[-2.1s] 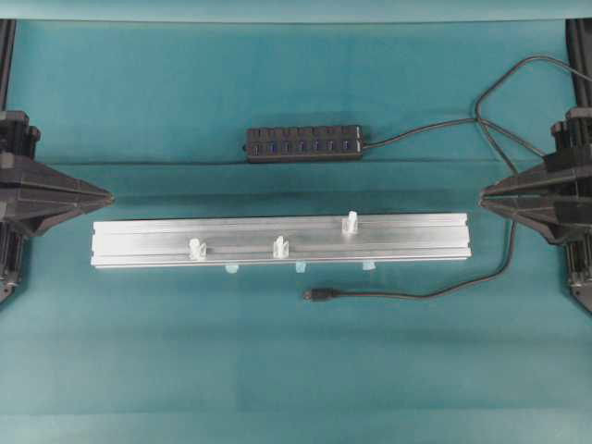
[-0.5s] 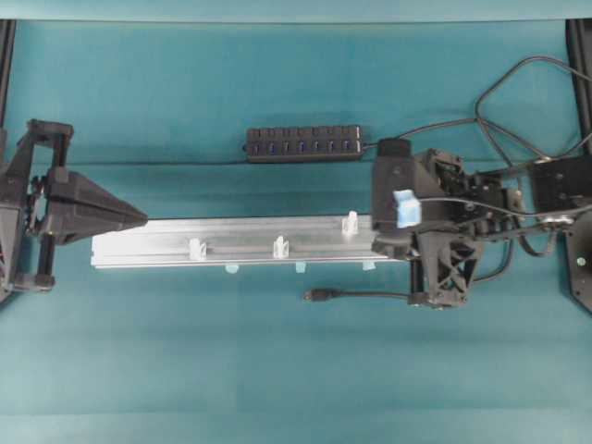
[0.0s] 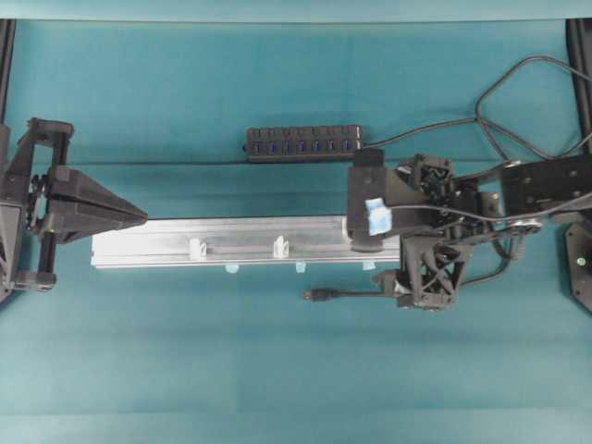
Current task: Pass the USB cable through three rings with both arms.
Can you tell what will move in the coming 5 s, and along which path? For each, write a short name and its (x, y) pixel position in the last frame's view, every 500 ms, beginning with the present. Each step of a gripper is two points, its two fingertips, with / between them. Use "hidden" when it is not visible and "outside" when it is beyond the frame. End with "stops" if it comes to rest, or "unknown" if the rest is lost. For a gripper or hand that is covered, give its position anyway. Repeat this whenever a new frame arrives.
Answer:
robot's left gripper: (144, 215)/(144, 217) (143, 201)/(143, 209) (140, 199)/(139, 215) (135, 214)/(135, 214) (134, 217)/(134, 217) (136, 212)/(136, 212) (137, 213)/(137, 213) (142, 215)/(142, 216) stops
robot's right gripper: (375, 283)/(376, 218) (372, 284)/(373, 221) (373, 262)/(373, 242) (373, 268)/(373, 268) (366, 293)/(366, 271) (349, 303)/(348, 262) (341, 315)/(340, 275) (347, 314)/(346, 281) (347, 309)/(346, 279) (348, 310)/(347, 280) (348, 299)/(347, 293)

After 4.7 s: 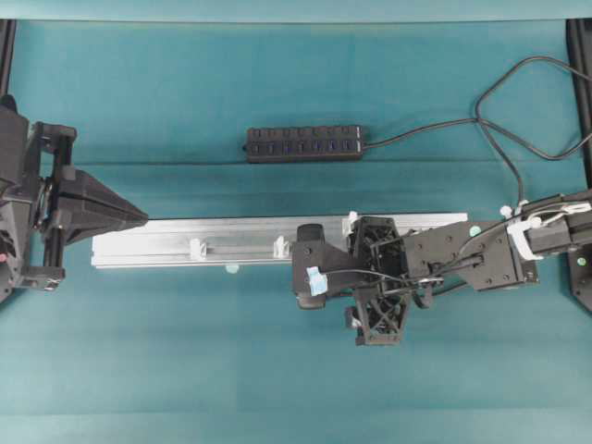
black USB cable: (512, 222) (512, 221) (515, 218) (527, 201) (537, 174) (545, 153) (544, 155) (544, 157) (544, 159) (543, 159) (539, 161)
robot's left gripper: (144, 216)/(144, 217) (144, 216)/(144, 217) (144, 217)/(144, 217) (139, 209)/(139, 210) (135, 208)/(135, 209) (116, 200)/(116, 200) (128, 198)/(127, 199) (142, 187)/(142, 187) (167, 181)/(167, 205) (173, 171)/(174, 221) (173, 172)/(174, 222)
robot's right gripper: (347, 308)/(347, 283) (349, 296)/(349, 294) (350, 294)/(350, 292) (371, 274)/(370, 273) (393, 236)/(393, 234) (422, 205)/(422, 204) (416, 212)/(416, 210) (411, 218)/(411, 216) (410, 220)/(410, 218) (399, 221)/(399, 219) (391, 222)/(391, 220)

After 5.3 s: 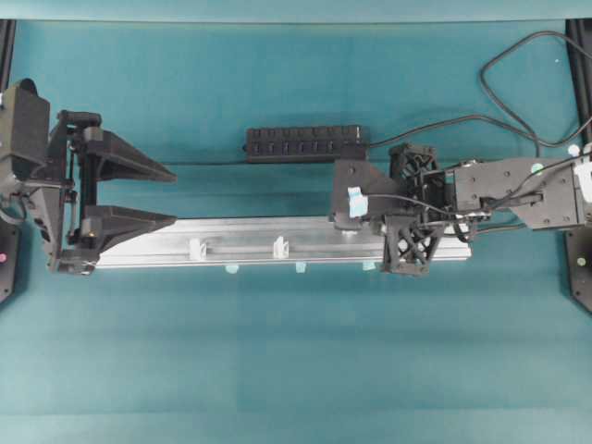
robot's left gripper: (173, 172)/(174, 222) (200, 175)/(203, 223) (276, 182)/(282, 227) (302, 193)/(308, 235) (331, 195)/(335, 239) (341, 196)/(345, 239) (333, 197)/(338, 239) (336, 197)/(341, 239) (339, 198)/(344, 239) (341, 212)/(342, 226) (340, 212)/(342, 225)
robot's right gripper: (373, 221)/(373, 219) (366, 221)/(366, 219) (365, 220)/(365, 218) (364, 220)/(364, 218) (363, 219)/(364, 218) (362, 219)/(362, 218) stops

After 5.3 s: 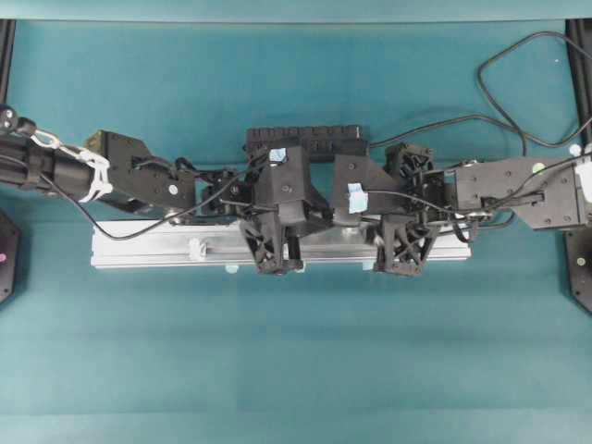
black USB cable: (524, 163) (520, 162) (514, 161) (504, 161) (504, 161) (503, 162) (503, 163) (506, 163) (510, 164) (508, 168) (502, 172)
robot's left gripper: (337, 210)/(338, 223) (326, 210)/(327, 224) (317, 211)/(318, 225) (302, 211)/(302, 226) (302, 212)/(302, 228) (302, 212)/(302, 227) (302, 212)/(302, 227) (298, 213)/(298, 228) (273, 192)/(276, 250) (248, 181)/(251, 239) (195, 180)/(197, 238)
robot's right gripper: (363, 227)/(364, 215) (371, 243)/(378, 190) (367, 227)/(377, 173) (337, 218)/(346, 163) (318, 229)/(324, 186) (315, 228)/(318, 199) (312, 220)/(312, 217) (319, 219)/(319, 217) (336, 220)/(336, 218) (334, 240)/(334, 238) (322, 240)/(322, 238)

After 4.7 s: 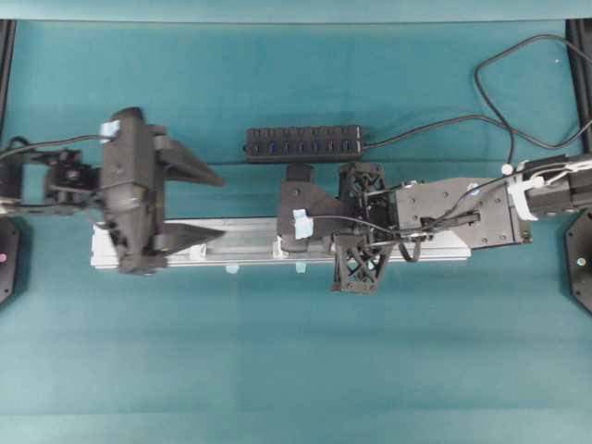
black USB cable: (505, 170) (500, 173) (486, 177) (473, 180) (466, 180) (464, 180) (464, 180) (464, 180) (462, 180) (450, 181) (436, 182)
robot's left gripper: (226, 179)/(228, 237) (179, 179)/(181, 238) (180, 180)/(181, 238) (208, 192)/(212, 246) (244, 203)/(249, 254) (257, 212)/(260, 263) (264, 217)/(268, 260) (269, 233)/(270, 249) (266, 235)/(267, 248) (247, 238)/(247, 251) (241, 234)/(241, 247)
robot's right gripper: (326, 240)/(327, 238) (322, 245)/(322, 243) (308, 251)/(308, 249) (299, 247)/(299, 245) (293, 247)/(293, 245) (289, 247)/(289, 245) (289, 247)/(289, 245) (289, 246)/(289, 244) (289, 246)/(290, 244) (299, 269)/(304, 222) (286, 259)/(295, 201)

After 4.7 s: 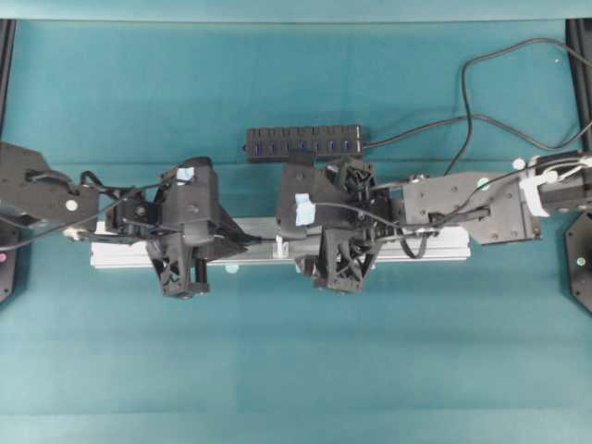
black USB cable: (442, 181) (432, 183) (426, 184) (426, 184) (428, 184) (430, 184) (433, 184) (432, 184) (423, 186) (416, 188) (415, 189)
robot's left gripper: (244, 236)/(245, 249) (232, 234)/(232, 248) (232, 232)/(231, 247) (234, 231)/(233, 246) (234, 229)/(233, 243) (235, 226)/(234, 241) (233, 199)/(232, 255) (164, 203)/(169, 251) (119, 197)/(124, 245) stops
robot's right gripper: (297, 267)/(305, 209) (276, 257)/(285, 198) (256, 251)/(264, 200) (243, 249)/(249, 209) (244, 234)/(244, 229) (245, 234)/(245, 230) (251, 232)/(251, 228) (247, 232)/(247, 229) (243, 241)/(243, 237) (233, 244)/(234, 241) (233, 249)/(233, 245)

